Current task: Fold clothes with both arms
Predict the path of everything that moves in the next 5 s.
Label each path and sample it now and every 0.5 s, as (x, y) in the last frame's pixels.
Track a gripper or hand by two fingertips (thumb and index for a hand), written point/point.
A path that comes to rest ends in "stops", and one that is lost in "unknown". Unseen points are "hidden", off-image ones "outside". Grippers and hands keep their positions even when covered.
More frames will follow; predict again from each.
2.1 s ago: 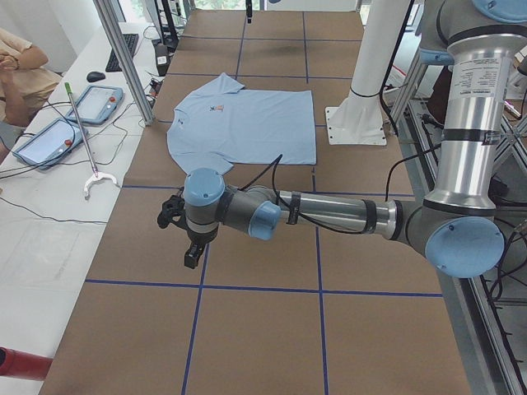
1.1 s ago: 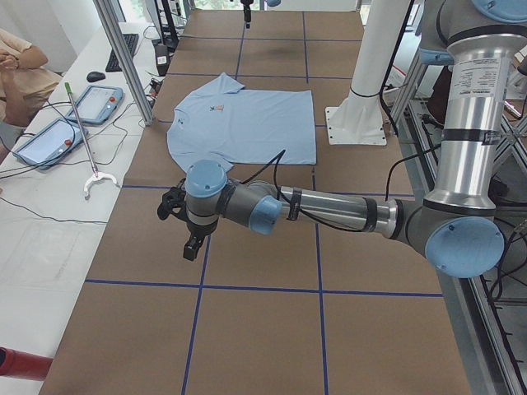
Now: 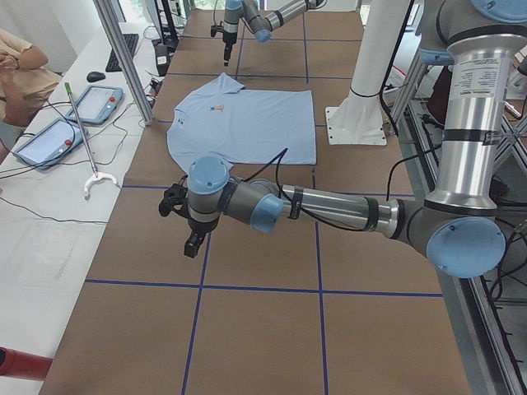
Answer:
robot's left gripper: (194, 252)/(207, 227) (194, 254)/(208, 228) (196, 256)/(209, 230) (197, 259)/(211, 233) (197, 259)/(211, 233) (196, 257)/(211, 231) (194, 253)/(209, 228) (194, 243)/(208, 218) (194, 209)/(205, 186) (195, 188)/(203, 165) (195, 188)/(201, 167)
robot's right gripper: (226, 66)/(228, 59) (225, 73)/(227, 66) (225, 75)/(226, 70) (224, 76)/(225, 71) (223, 75)/(223, 74) (218, 81)/(218, 81) (211, 94)/(211, 94) (211, 102)/(212, 99) (213, 95)/(217, 89) (211, 81)/(215, 75) (217, 74)/(220, 69)

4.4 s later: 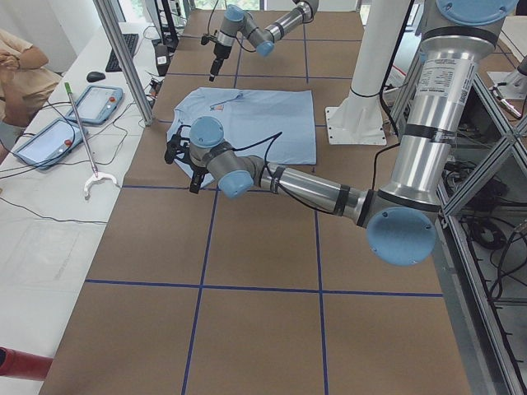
robot's left gripper: (196, 190)/(204, 167) (196, 188)/(202, 166) (195, 189)/(199, 171) (197, 192)/(200, 175) (200, 187)/(202, 172) (201, 188)/(203, 175) (201, 189)/(203, 177) (201, 190)/(203, 179) (201, 182)/(201, 181) (198, 165)/(198, 164) (206, 144)/(206, 144)
robot's right gripper: (211, 82)/(215, 77) (215, 76)/(219, 70) (225, 67)/(228, 62) stops

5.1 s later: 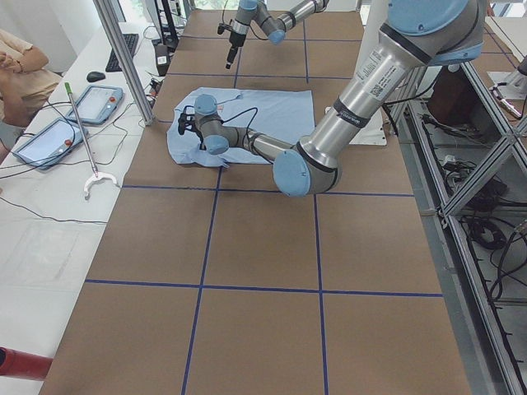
robot's left gripper: (208, 142)/(208, 142) (207, 141)/(207, 141) (206, 141)/(207, 134) (220, 141)/(222, 123) (234, 137)/(236, 117) (246, 135)/(246, 115) (251, 136)/(251, 116) (254, 136)/(253, 116) (254, 138)/(254, 118) (255, 138)/(254, 118) (263, 133)/(260, 114)
robot's right gripper: (227, 69)/(231, 64) (228, 70)/(231, 64) (228, 70)/(231, 65) (240, 78)/(244, 74) (273, 88)/(278, 83) (294, 94)/(300, 89) (305, 94)/(311, 88) (309, 95)/(314, 89) (309, 95)/(313, 91) stops

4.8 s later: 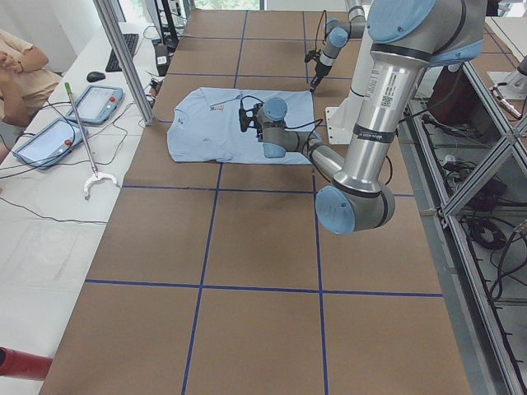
hand on the left: (6, 53)/(11, 59) (6, 54)/(11, 59) (6, 54)/(11, 59) (7, 54)/(12, 59) (7, 54)/(12, 59) (7, 54)/(12, 59) (9, 54)/(14, 59) (11, 54)/(16, 59) (21, 56)/(27, 62) (50, 63)/(58, 70) (61, 66)/(69, 73)
hand on the right: (5, 53)/(1, 59) (5, 53)/(1, 59) (5, 53)/(1, 59) (5, 53)/(1, 59) (5, 53)/(1, 59) (6, 53)/(1, 59) (8, 53)/(2, 58) (10, 52)/(3, 57) (20, 54)/(12, 59) (49, 61)/(42, 66) (60, 64)/(53, 68)
robot's left gripper: (258, 135)/(255, 116) (282, 130)/(276, 112) (309, 149)/(301, 133) (317, 161)/(309, 147) (317, 164)/(310, 152) (317, 165)/(311, 155) (314, 157)/(314, 157) (323, 146)/(323, 146) (328, 137)/(327, 137) (306, 128)/(306, 128) (263, 131)/(263, 131)
robot's right gripper: (311, 92)/(311, 92) (311, 90)/(311, 90) (311, 89)/(311, 89) (311, 89)/(311, 89) (311, 89)/(311, 89) (311, 89)/(311, 89) (311, 89)/(311, 89) (313, 82)/(313, 82) (313, 77)/(313, 77) (290, 77)/(290, 77) (257, 76)/(257, 76)

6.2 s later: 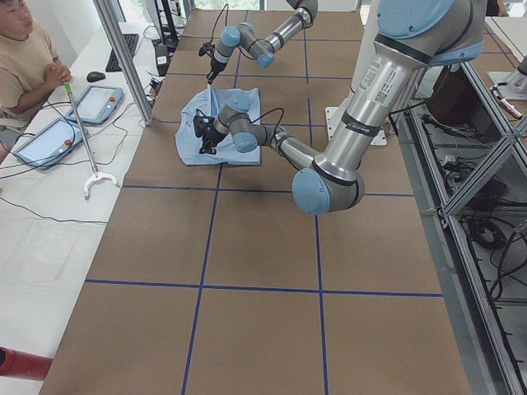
light blue t-shirt: (219, 128) (218, 127) (217, 127) (216, 127) (216, 127) (216, 127) (216, 127) (216, 127) (216, 127) (222, 124) (237, 119)
robot's left gripper: (201, 153)/(201, 153) (197, 156)/(197, 156) (197, 158)/(197, 158) (196, 160)/(196, 158) (195, 154)/(194, 144) (197, 143)/(196, 133) (197, 142)/(196, 133) (197, 144)/(196, 134) (198, 145)/(196, 135) (198, 146)/(196, 136) (205, 137)/(204, 126)
robot's right gripper: (209, 84)/(209, 84) (206, 85)/(206, 85) (202, 80)/(202, 80) (202, 81)/(202, 81) (204, 83)/(206, 79) (232, 85)/(236, 81) (245, 88)/(249, 84) (247, 92)/(252, 87) (248, 93)/(252, 89) (249, 90)/(250, 90) (268, 80)/(268, 80)

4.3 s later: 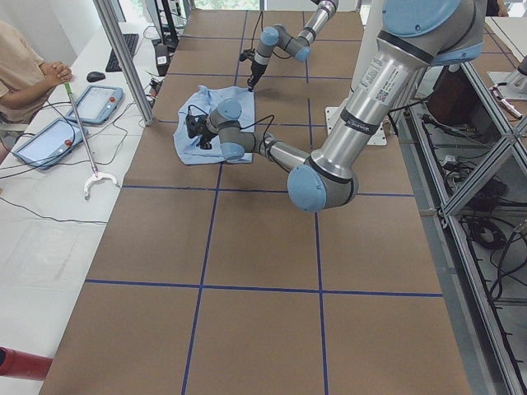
light blue t-shirt: (216, 127) (230, 122) (245, 116) (260, 111) (270, 111) (280, 110) (280, 110) (280, 110) (280, 110) (270, 114) (260, 117)
robot's left gripper: (198, 146)/(196, 136) (199, 142)/(198, 132) (215, 136)/(212, 118) (229, 128)/(224, 109) (247, 132)/(241, 114) (267, 137)/(259, 121) (278, 145)/(270, 132) (278, 148)/(271, 138) (274, 148)/(271, 143) (258, 145)/(257, 144) (223, 141)/(223, 141)
robot's right gripper: (250, 91)/(250, 91) (255, 85)/(255, 85) (281, 79)/(282, 79) (308, 82)/(309, 81) (330, 84)/(330, 84) (321, 85)/(326, 79) (300, 85)/(306, 79) (296, 86)/(303, 79) stops

